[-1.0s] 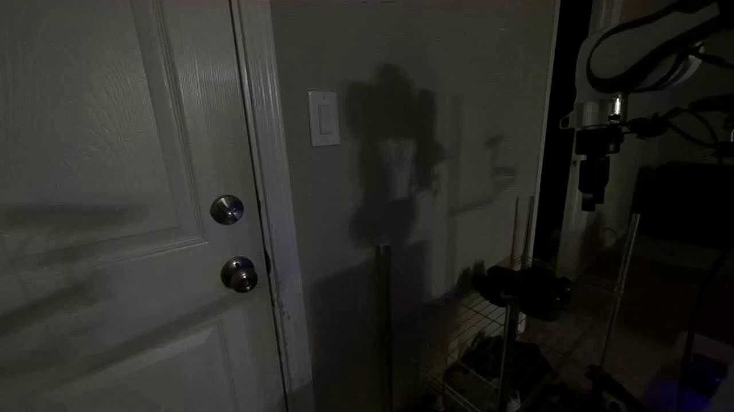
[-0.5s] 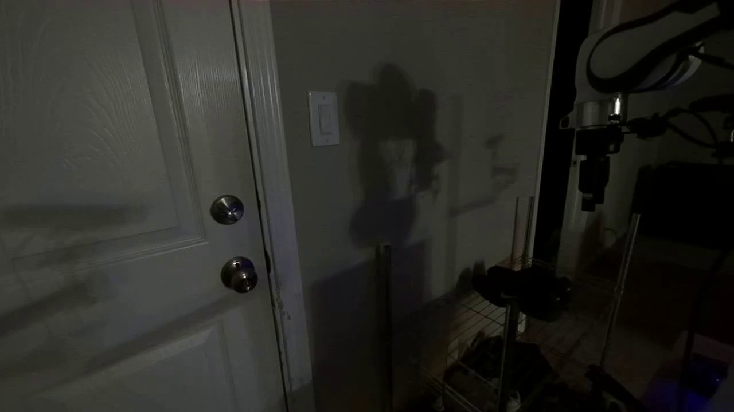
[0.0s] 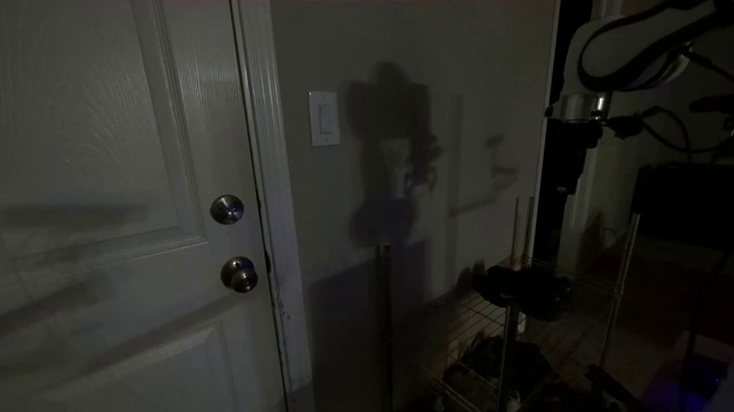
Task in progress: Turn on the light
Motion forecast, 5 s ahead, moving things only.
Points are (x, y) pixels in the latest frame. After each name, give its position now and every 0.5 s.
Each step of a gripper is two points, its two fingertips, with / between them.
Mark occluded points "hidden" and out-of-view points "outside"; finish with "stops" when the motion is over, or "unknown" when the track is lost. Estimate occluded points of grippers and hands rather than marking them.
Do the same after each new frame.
gripper: (570, 194)/(560, 202) (520, 178)/(516, 192) (493, 174)/(494, 189) (494, 173)/(494, 189) (494, 173)/(494, 189) (464, 162)/(460, 178) (423, 152)/(408, 164) (378, 138)/(357, 143) (351, 126)/(341, 128) (339, 122)/(339, 122) (333, 116)/(333, 116)

